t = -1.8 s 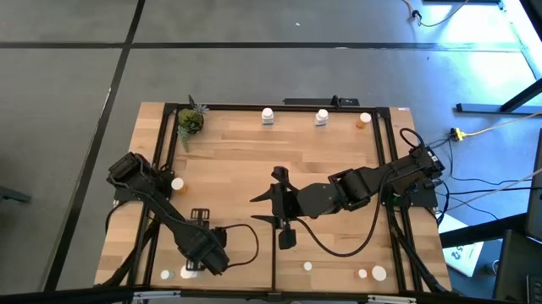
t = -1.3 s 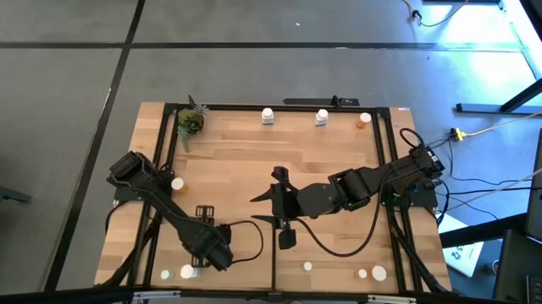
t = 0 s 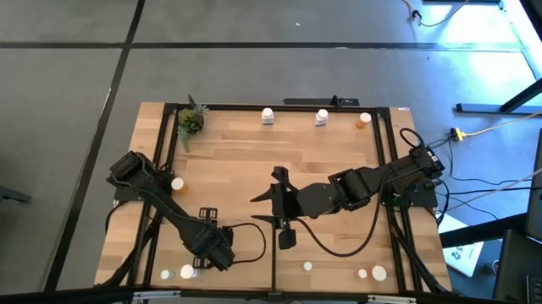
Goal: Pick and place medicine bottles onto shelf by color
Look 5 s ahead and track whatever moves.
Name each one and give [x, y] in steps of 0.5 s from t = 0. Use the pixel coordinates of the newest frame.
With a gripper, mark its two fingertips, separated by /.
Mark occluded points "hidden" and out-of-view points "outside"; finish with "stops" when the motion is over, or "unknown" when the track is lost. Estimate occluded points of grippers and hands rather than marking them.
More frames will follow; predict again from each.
robot's right gripper: [252, 216]/[251, 202] [252, 216]/[251, 202] [252, 216]/[251, 202] [252, 216]/[251, 202] [252, 216]/[251, 202] [252, 216]/[251, 202] [252, 216]/[251, 202] [252, 216]/[251, 202] [252, 218]/[251, 204] [263, 242]/[258, 228] [262, 237]/[257, 223]

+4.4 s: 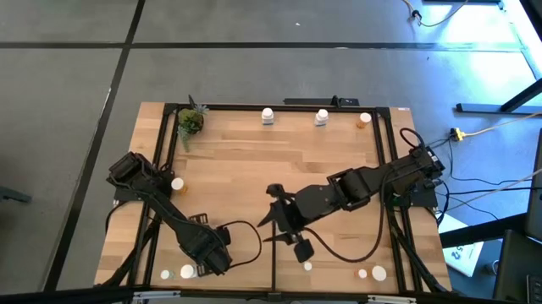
robot's left gripper: [204, 240]/[206, 252] [206, 236]/[207, 248] [205, 226]/[206, 238] [200, 237]/[197, 250] [206, 250]/[202, 264] [208, 249]/[205, 263] stops

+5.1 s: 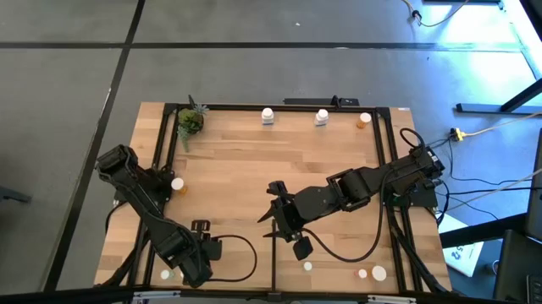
robot's left gripper: [209, 248]/[207, 261] [209, 248]/[208, 261] [210, 248]/[208, 261] [209, 251]/[208, 259] [212, 260]/[210, 268] stops
robot's right gripper: [264, 236]/[259, 223] [264, 236]/[259, 223] [264, 236]/[259, 223] [264, 236]/[259, 223] [264, 236]/[259, 223] [264, 236]/[259, 223] [264, 236]/[259, 223] [267, 242]/[261, 229] [269, 245]/[262, 233] [273, 252]/[266, 240] [273, 252]/[266, 240]

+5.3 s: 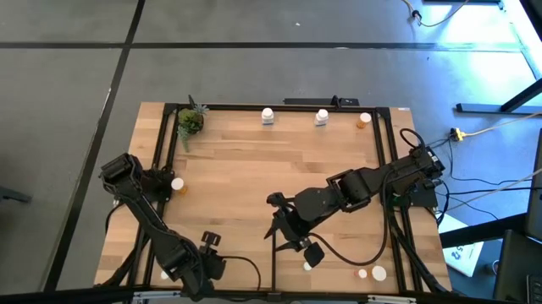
robot's left gripper: [215, 262]/[212, 269] [216, 263]/[212, 272] [216, 262]/[212, 274] [216, 259]/[211, 271] [216, 259]/[211, 272] [218, 223]/[216, 236] [210, 181]/[210, 194] [204, 169]/[206, 182] [208, 172]/[210, 185] [216, 176]/[216, 189] [219, 178]/[219, 191]
robot's right gripper: [273, 252]/[266, 240] [273, 252]/[266, 240] [273, 252]/[265, 239] [273, 252]/[265, 240] [273, 252]/[265, 239] [273, 252]/[265, 240] [271, 247]/[265, 235] [287, 179]/[292, 170] [333, 219]/[338, 210] [359, 244]/[365, 234] [367, 263]/[374, 254]

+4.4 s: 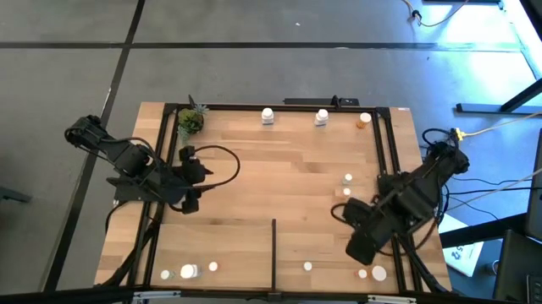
robot's left gripper: [214, 175]/[215, 187] [219, 178]/[219, 191] [219, 185]/[217, 198] [222, 191]/[219, 204] [222, 196]/[217, 209] [228, 201]/[222, 214] stops
robot's right gripper: [356, 242]/[361, 232] [363, 261]/[370, 252] [363, 271]/[371, 264] [369, 278]/[375, 270] [370, 279]/[376, 271] [368, 278]/[375, 270] [369, 278]/[374, 270] [368, 278]/[374, 269] [374, 283]/[379, 275] [374, 286]/[381, 272] [377, 287]/[386, 268]

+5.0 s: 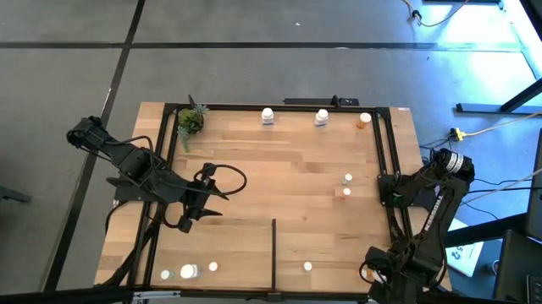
robot's right gripper: [377, 287]/[386, 268] [377, 284]/[386, 265] [376, 280]/[385, 262] [374, 278]/[381, 262] [375, 274]/[380, 263] [374, 273]/[381, 263] [379, 268]/[386, 258] [363, 261]/[370, 249] [329, 225]/[336, 213] [300, 194]/[306, 183] [287, 185]/[292, 174]

